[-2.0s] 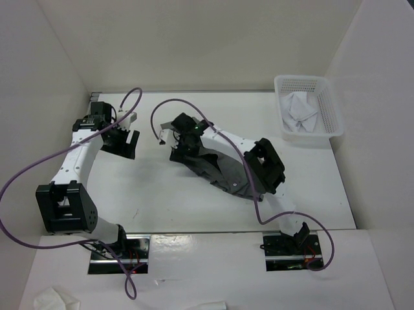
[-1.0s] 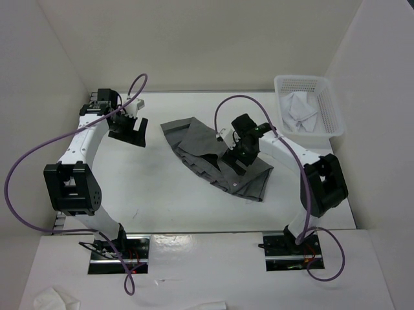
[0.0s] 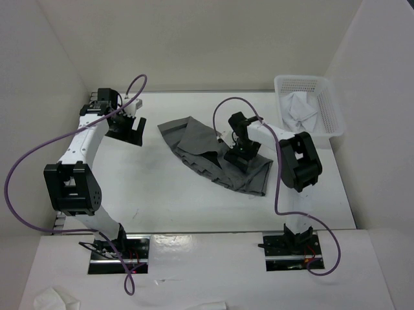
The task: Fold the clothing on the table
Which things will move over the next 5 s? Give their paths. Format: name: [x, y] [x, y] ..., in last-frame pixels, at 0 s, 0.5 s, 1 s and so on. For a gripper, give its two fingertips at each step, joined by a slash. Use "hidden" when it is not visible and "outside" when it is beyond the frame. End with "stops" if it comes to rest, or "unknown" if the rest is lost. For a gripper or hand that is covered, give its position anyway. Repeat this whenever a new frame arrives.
grey pleated skirt: [215, 156] [201, 143] [193, 138] [188, 136] [183, 133] [181, 132] [182, 132] [182, 135] [181, 142] stops
robot's left gripper: [122, 139]/[141, 144] [122, 142]/[141, 147] [122, 141]/[141, 147] [132, 122]/[150, 126] [143, 106]/[157, 110] [127, 119]/[141, 120] [136, 126]/[150, 126] [142, 133]/[148, 134] [143, 156]/[144, 156] [127, 138]/[141, 141] [128, 149]/[139, 148]
robot's right gripper: [245, 171]/[254, 156] [237, 153]/[243, 135] [209, 140]/[213, 122] [231, 126]/[243, 108] [238, 149]/[250, 134] [235, 152]/[248, 137] stops

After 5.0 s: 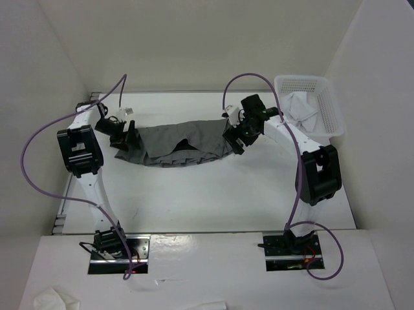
grey pleated skirt: [179, 144] [179, 144] [179, 144] [179, 144] [180, 143] [181, 144] [182, 145] [182, 146] [180, 146] [186, 136] [177, 142]
robot's left gripper: [129, 150]/[140, 148] [126, 137]/[137, 136] [127, 132]/[139, 132] [134, 134]/[144, 135] [140, 140]/[141, 140] [142, 143]/[142, 143] [141, 145]/[141, 145] [140, 145]/[141, 145] [140, 146]/[141, 146] [148, 145]/[149, 145] [150, 149]/[150, 149]
robot's right gripper: [235, 152]/[248, 138] [236, 152]/[249, 138] [236, 152]/[249, 138] [236, 152]/[249, 138] [236, 152]/[249, 139] [238, 149]/[250, 146] [231, 138]/[240, 136] [220, 137]/[228, 134] [221, 141]/[221, 141] [217, 115]/[217, 115] [191, 125]/[191, 125]

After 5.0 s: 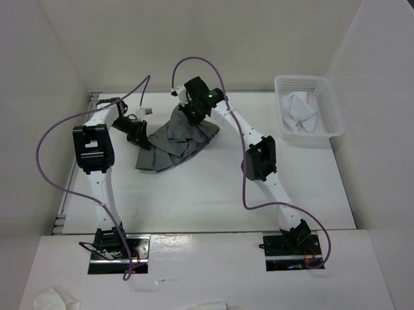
grey pleated skirt: [177, 142] [177, 142] [173, 145] [168, 150] [168, 149] [168, 149] [168, 149] [167, 149] stops
robot's left gripper: [150, 149]/[150, 149] [149, 150]/[149, 150] [149, 149]/[150, 149] [150, 152]/[150, 152] [138, 148]/[142, 148] [99, 119]/[114, 122] [161, 135]/[170, 140] [150, 145]/[160, 148] [145, 160]/[154, 161] [109, 117]/[125, 123] [92, 156]/[115, 154]
robot's right gripper: [191, 125]/[191, 125] [192, 125]/[192, 125] [173, 134]/[173, 134] [148, 149]/[157, 134] [151, 149]/[162, 132] [224, 109]/[243, 94] [254, 132]/[274, 121] [260, 129]/[280, 119] [258, 131]/[278, 120] [281, 129]/[305, 122] [303, 149]/[329, 152]

